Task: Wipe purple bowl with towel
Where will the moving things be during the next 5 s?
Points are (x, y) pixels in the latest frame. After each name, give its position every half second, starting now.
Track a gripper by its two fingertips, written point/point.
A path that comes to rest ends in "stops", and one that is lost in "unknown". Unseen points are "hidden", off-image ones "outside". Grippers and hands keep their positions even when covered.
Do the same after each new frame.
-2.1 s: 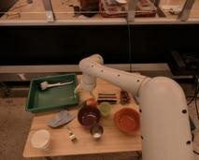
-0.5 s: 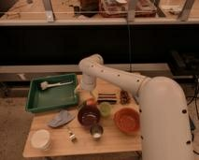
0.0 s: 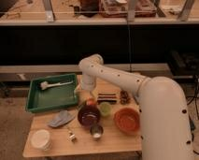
grey-blue towel: (61, 119) (61, 119) (61, 119) (61, 119) (61, 119) (61, 120) (61, 119) (64, 112) (73, 104) (80, 110) (83, 116)
robot's right gripper: (94, 100)/(75, 93) (84, 99)/(63, 96) (70, 101)/(47, 105) (72, 108)/(51, 112) (72, 112)/(51, 118) (69, 117)/(55, 120) (68, 117)/(56, 120) (67, 110)/(60, 111) (78, 100)/(76, 100) (83, 107)/(82, 107) (85, 113)/(83, 113)

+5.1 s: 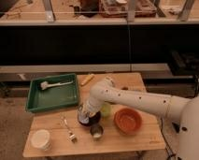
grey-blue towel: (83, 117) (84, 115) (85, 114) (83, 115) (81, 117) (85, 115) (89, 112) (80, 114) (81, 113) stops
purple bowl: (89, 116) (89, 115) (90, 114) (87, 114) (82, 114) (84, 114) (89, 114) (86, 113) stops
robot's right gripper: (85, 114)/(84, 114) (91, 113)/(90, 113) (94, 110)/(92, 110) (82, 111)/(81, 111) (79, 115)/(77, 115) (92, 114)/(90, 113) (91, 109)/(89, 109) (79, 110)/(78, 110) (85, 114)/(83, 114) (91, 110)/(89, 110) (81, 108)/(80, 108)

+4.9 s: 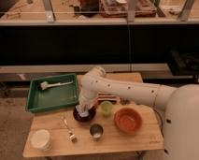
grey-blue towel: (83, 111) (78, 114) (81, 117) (88, 113) (81, 110) (77, 114) (83, 117) (85, 113) (82, 110) (79, 112) (84, 115)
robot's right gripper: (84, 108)/(83, 108) (77, 110)/(76, 111) (81, 114)/(80, 114) (90, 111)/(88, 111) (82, 106)/(81, 106) (77, 111)/(75, 111) (83, 114)/(82, 114) (87, 109)/(86, 109) (82, 105)/(81, 105) (76, 108)/(75, 108) (86, 113)/(84, 113)

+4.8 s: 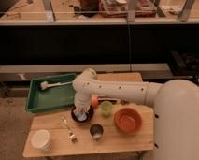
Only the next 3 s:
grey-blue towel: (81, 115) (88, 115) (88, 112) (83, 113) (81, 116) (84, 116) (88, 113)
robot's right gripper: (81, 112)/(80, 112) (90, 113)/(89, 113) (88, 107)/(87, 108) (83, 108)/(82, 108) (79, 113)/(78, 113) (86, 113)/(84, 114) (90, 107)/(89, 107)

